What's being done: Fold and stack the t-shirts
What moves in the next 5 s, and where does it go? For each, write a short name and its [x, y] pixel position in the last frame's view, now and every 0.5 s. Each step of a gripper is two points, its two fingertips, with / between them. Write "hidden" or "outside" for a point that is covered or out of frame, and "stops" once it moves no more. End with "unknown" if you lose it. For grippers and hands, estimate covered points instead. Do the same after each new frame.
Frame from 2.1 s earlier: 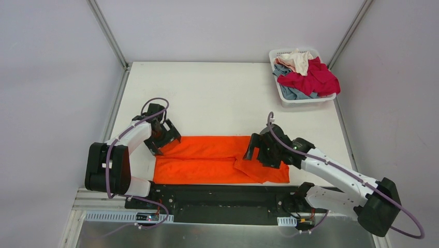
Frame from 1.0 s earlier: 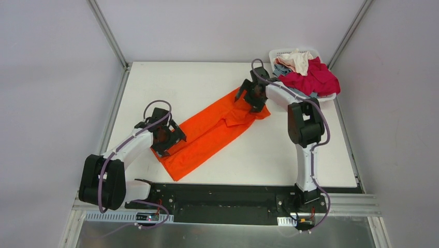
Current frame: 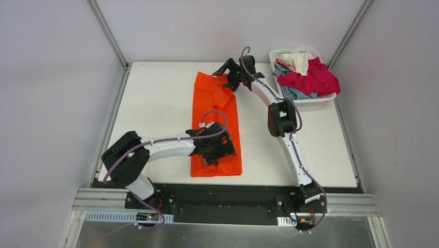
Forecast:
orange t-shirt: [216, 125] [217, 125] [217, 125] [217, 125] [217, 125] [218, 127] [218, 130] [219, 123] [218, 113] [218, 108] [218, 107]
robot's left gripper: [218, 163]/[236, 155] [216, 156]/[235, 150] [187, 158]/[207, 153] [185, 174]/[198, 171] [196, 174]/[197, 173] [196, 174]/[196, 173] [196, 177]/[197, 177] [202, 160]/[203, 160] [200, 130]/[200, 130] [198, 113]/[198, 112] [199, 110]/[199, 110]
robot's right gripper: [213, 75]/[223, 86] [215, 68]/[226, 78] [239, 93]/[256, 100] [239, 153]/[256, 159] [239, 162]/[254, 168] [239, 167]/[243, 169] [240, 174]/[240, 174] [240, 159]/[240, 159] [239, 132]/[239, 132] [237, 114]/[237, 114] [235, 108]/[235, 108]

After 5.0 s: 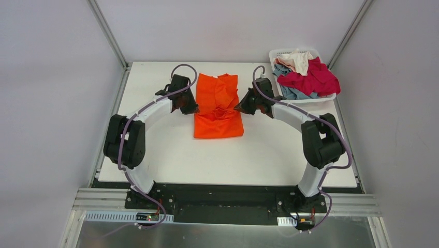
orange t-shirt: [218, 107] [219, 106] [219, 106] [219, 106] [219, 106] [219, 106] [218, 108] [217, 115] [219, 128] [221, 140] [224, 136]
robot's left gripper: [199, 110]/[199, 110] [200, 111]/[201, 110] [191, 111]/[207, 103] [188, 134]/[203, 125] [193, 139]/[200, 135] [198, 137]/[200, 135] [199, 135]/[199, 135] [195, 144]/[196, 143] [190, 146]/[190, 146] [193, 133]/[194, 133] [199, 115]/[200, 115]
robot's right gripper: [235, 108]/[235, 108] [238, 108]/[238, 108] [236, 101]/[249, 111] [236, 118]/[250, 126] [239, 127]/[252, 136] [241, 130]/[250, 137] [242, 134]/[243, 134] [240, 139]/[240, 139] [244, 158]/[244, 158] [249, 151]/[249, 151] [254, 138]/[254, 138]

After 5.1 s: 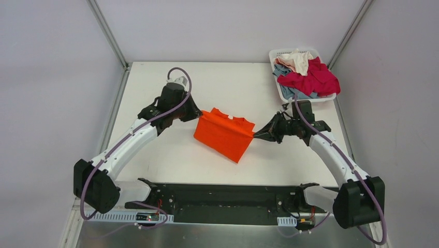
orange t-shirt: [224, 134] [226, 125] [228, 123] [227, 123] [226, 123] [228, 121] [229, 135] [229, 139] [229, 140] stops
robot's left gripper: [201, 113]/[201, 113] [210, 99]/[211, 99] [216, 102]/[216, 102] [206, 103]/[222, 98] [219, 103]/[235, 99] [220, 106]/[235, 101] [212, 124]/[228, 118] [209, 124]/[227, 121] [211, 152]/[229, 150] [210, 152]/[227, 149] [195, 156]/[213, 151]
robot's right gripper: [254, 135]/[254, 135] [257, 123]/[257, 123] [258, 121]/[258, 121] [255, 114]/[261, 125] [242, 111]/[252, 121] [240, 108]/[251, 116] [238, 114]/[250, 121] [242, 111]/[256, 118] [233, 139]/[243, 148] [238, 144]/[248, 154] [241, 143]/[252, 153]

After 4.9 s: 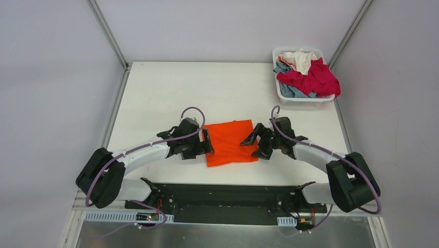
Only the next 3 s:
orange t-shirt: [231, 143] [232, 143] [231, 141] [207, 120] [179, 95] [166, 85] [156, 81]
robot's left gripper: [196, 156]/[214, 151] [197, 145]/[211, 141] [206, 142]/[207, 142] [186, 116]/[187, 116] [159, 88]/[159, 88] [141, 79]/[142, 79] [133, 73]/[137, 73]
robot's right gripper: [241, 144]/[251, 153] [253, 128]/[265, 136] [260, 133]/[274, 141] [261, 135]/[277, 142] [262, 135]/[278, 143] [264, 133]/[280, 141] [264, 133]/[280, 142]

